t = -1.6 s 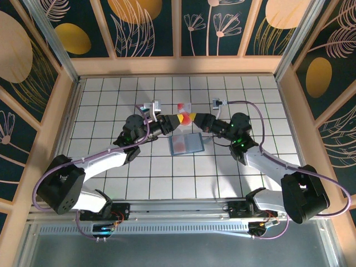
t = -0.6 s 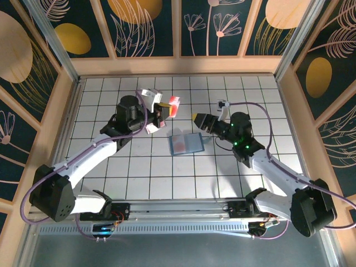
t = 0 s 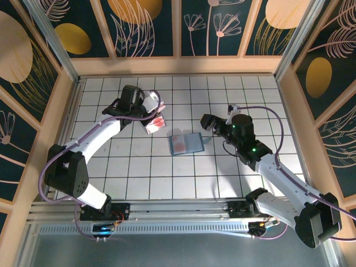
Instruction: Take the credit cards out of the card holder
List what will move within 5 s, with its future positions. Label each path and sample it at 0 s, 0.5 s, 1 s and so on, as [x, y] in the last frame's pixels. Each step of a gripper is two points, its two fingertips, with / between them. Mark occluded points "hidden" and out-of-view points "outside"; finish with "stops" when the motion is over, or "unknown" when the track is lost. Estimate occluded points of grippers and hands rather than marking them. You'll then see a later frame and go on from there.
red and white credit card: [157, 110] [156, 114] [154, 118] stops
robot's left gripper: [156, 109]/[156, 109] [153, 114]/[153, 114] [154, 118]/[154, 118] [153, 117]/[153, 117] [153, 118]/[154, 119] [152, 112]/[154, 115] [135, 99]/[152, 111] [110, 115]/[131, 111] [104, 119]/[123, 110] stops
robot's right gripper: [203, 117]/[219, 120] [205, 117]/[222, 121] [204, 116]/[221, 120] [204, 116]/[221, 120] [204, 116]/[221, 120] [200, 117]/[218, 121] [186, 133]/[196, 131] [175, 145]/[184, 142] [173, 148]/[184, 144] stops

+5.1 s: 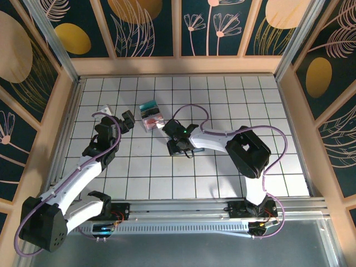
robot's left gripper: [107, 120]/[126, 111] [107, 120]/[126, 111] [106, 119]/[125, 110] [105, 118]/[123, 109] [104, 118]/[122, 109] [126, 124]/[147, 121] [142, 135]/[162, 135] [146, 143]/[166, 143] [151, 149]/[170, 151] stops
robot's right gripper: [173, 149]/[184, 145] [175, 149]/[183, 146] [177, 151]/[182, 149] [180, 151]/[187, 149] [186, 148]/[191, 146] [195, 146]/[200, 145] [198, 148]/[203, 147] [195, 139]/[201, 139] [187, 142]/[190, 142] [184, 146]/[187, 146] [182, 148]/[186, 148]

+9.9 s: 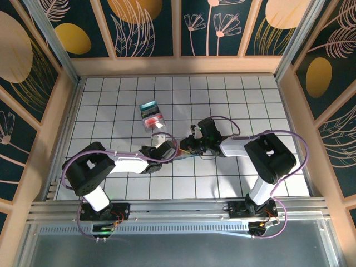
red and white credit card: [180, 148] [181, 147] [182, 147] [182, 147] [182, 147] [184, 146] [185, 146] [187, 146] [189, 143] [192, 140] [192, 129]
robot's left gripper: [151, 148]/[170, 149] [152, 148]/[171, 148] [152, 148]/[171, 148] [152, 148]/[171, 148] [152, 148]/[171, 148] [152, 148]/[171, 148] [152, 147]/[171, 148] [152, 148]/[171, 148] [150, 147]/[169, 147] [150, 137]/[170, 135] [155, 124]/[171, 121]
robot's right gripper: [179, 147]/[180, 148] [181, 146]/[182, 147] [182, 144]/[184, 145] [183, 144]/[185, 145] [183, 144]/[185, 145] [186, 143]/[188, 144] [189, 144]/[190, 145] [191, 144]/[191, 144] [193, 144]/[193, 144] [196, 139]/[196, 139] [197, 128]/[197, 128]

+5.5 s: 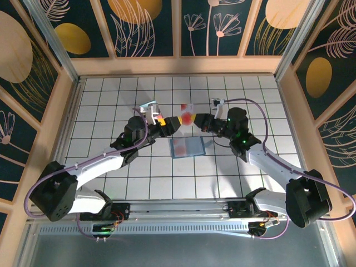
red and white credit card: [187, 115] [183, 113] [181, 114] [176, 110] [159, 112] [155, 116] [153, 119] stops
robot's left gripper: [170, 118]/[180, 117] [178, 117]/[183, 116] [179, 115]/[180, 115] [173, 110]/[173, 110] [156, 113]/[156, 113] [152, 114]/[152, 114] [153, 117]/[153, 117] [152, 117]/[152, 117] [152, 118]/[152, 118] [153, 116]/[153, 117] [151, 110]/[153, 113]
robot's right gripper: [192, 116]/[192, 116] [189, 114]/[189, 114] [187, 116]/[187, 116] [187, 118]/[191, 118] [192, 120]/[200, 122] [197, 122]/[206, 124] [198, 121]/[207, 123] [198, 122]/[207, 125] [198, 123]/[208, 125] [198, 123]/[207, 125] [195, 127]/[203, 127]

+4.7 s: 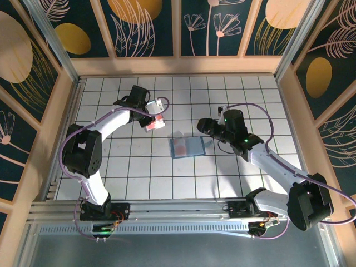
robot's left gripper: [153, 115]/[153, 116] [144, 96]/[154, 107] [119, 106]/[140, 109] [110, 120]/[130, 115] [110, 120]/[129, 113] [111, 121]/[129, 114] [110, 120]/[129, 113] [109, 119]/[128, 112] [109, 119]/[129, 113] [124, 123]/[144, 120] [140, 133]/[160, 134]
robot's right gripper: [198, 124]/[207, 126] [190, 130]/[198, 130] [180, 144]/[188, 142] [173, 149]/[184, 145] [174, 152]/[184, 147] [175, 153]/[184, 149] [175, 152]/[180, 150] [178, 152]/[185, 148] [184, 146]/[190, 144] [193, 147]/[197, 146] [197, 145]/[201, 145]

